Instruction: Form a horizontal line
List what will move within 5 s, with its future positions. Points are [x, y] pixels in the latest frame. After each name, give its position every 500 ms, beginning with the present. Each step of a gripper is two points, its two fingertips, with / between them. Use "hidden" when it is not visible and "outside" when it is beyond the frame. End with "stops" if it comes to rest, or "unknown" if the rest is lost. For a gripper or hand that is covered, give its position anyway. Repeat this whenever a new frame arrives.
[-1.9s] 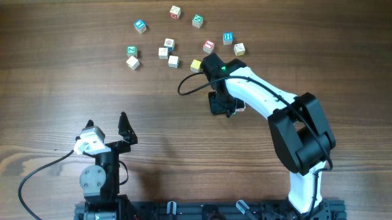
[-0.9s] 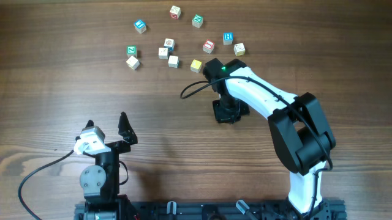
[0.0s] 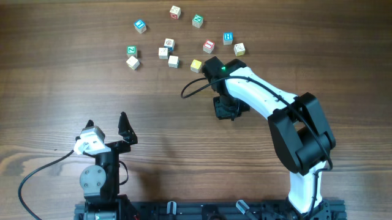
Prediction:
robot's right gripper: [233, 116]/[233, 116] [232, 117]/[233, 117] [209, 108]/[231, 104] [225, 103]/[253, 101] [223, 104]/[249, 102] [227, 108]/[246, 107] [225, 107]/[248, 108] [220, 86]/[247, 85] [232, 86]/[238, 86] [230, 95]/[240, 94] [231, 96]/[240, 96]

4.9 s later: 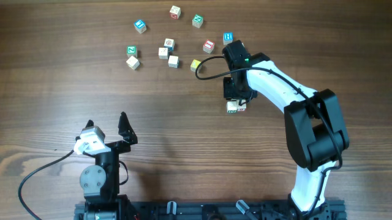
white block with green letter: [232, 107] [232, 107] [232, 107] [232, 107] [232, 107] [232, 107] [235, 103] [237, 100] stops
white block with red letter: [241, 106] [241, 106] [241, 106] [241, 106] [241, 106] [241, 106] hidden [246, 99] stops
robot's right gripper: [231, 96]/[240, 96] [231, 97]/[241, 97] [221, 89]/[246, 89] [222, 101]/[250, 101] [224, 106]/[246, 106] [228, 106]/[245, 106] [232, 99]/[250, 99] [231, 99]/[252, 99] [224, 80]/[251, 78] [207, 49]/[236, 47] [207, 49]/[235, 48]

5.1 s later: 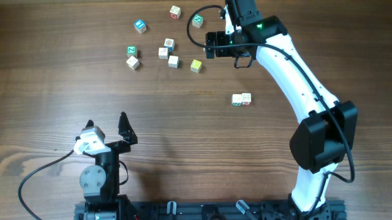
robot's right gripper: [207, 49]/[235, 48] [207, 49]/[235, 48] [207, 49]/[235, 48] [207, 49]/[235, 48] [205, 48]/[234, 49] [204, 43]/[231, 51] [213, 26]/[213, 26] [187, 31]/[208, 25] [166, 58]/[187, 50] [159, 58]/[182, 48] [161, 64]/[179, 57]

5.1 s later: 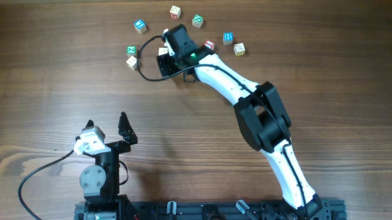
plain white block: hidden hidden hidden hidden [197, 91] [196, 99] [196, 107] stops
robot's right gripper: [160, 65]/[179, 58] [169, 65]/[180, 62] [170, 60]/[184, 56] [177, 54]/[182, 52] [191, 88]/[198, 86] [195, 104]/[201, 103] [192, 104]/[199, 103] [189, 102]/[200, 101] [179, 96]/[199, 94] [182, 80]/[194, 77] [182, 88]/[194, 86]

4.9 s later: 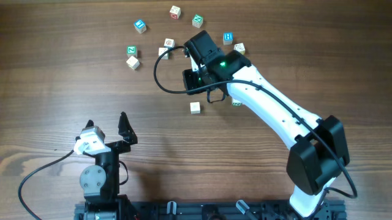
plain white block: [195, 108] [195, 108] [195, 108] hidden hidden hidden hidden hidden hidden [203, 103] [203, 103]
robot's right gripper: [186, 85]/[195, 83] [180, 105]/[199, 102] [188, 109]/[203, 107] [191, 108]/[201, 107] [195, 103]/[202, 102] [195, 99]/[202, 99] [196, 100]/[203, 100] [199, 101]/[206, 101] [199, 102]/[207, 101] [192, 103]/[216, 101] [182, 91]/[210, 87]

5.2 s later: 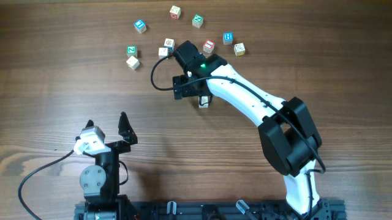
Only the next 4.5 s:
robot's right gripper: [180, 91]/[207, 88] [175, 94]/[203, 91] [169, 100]/[196, 96] [180, 99]/[187, 98] [185, 102]/[185, 102] [185, 102]/[185, 102] [185, 101]/[185, 101] [193, 99]/[194, 99] stops

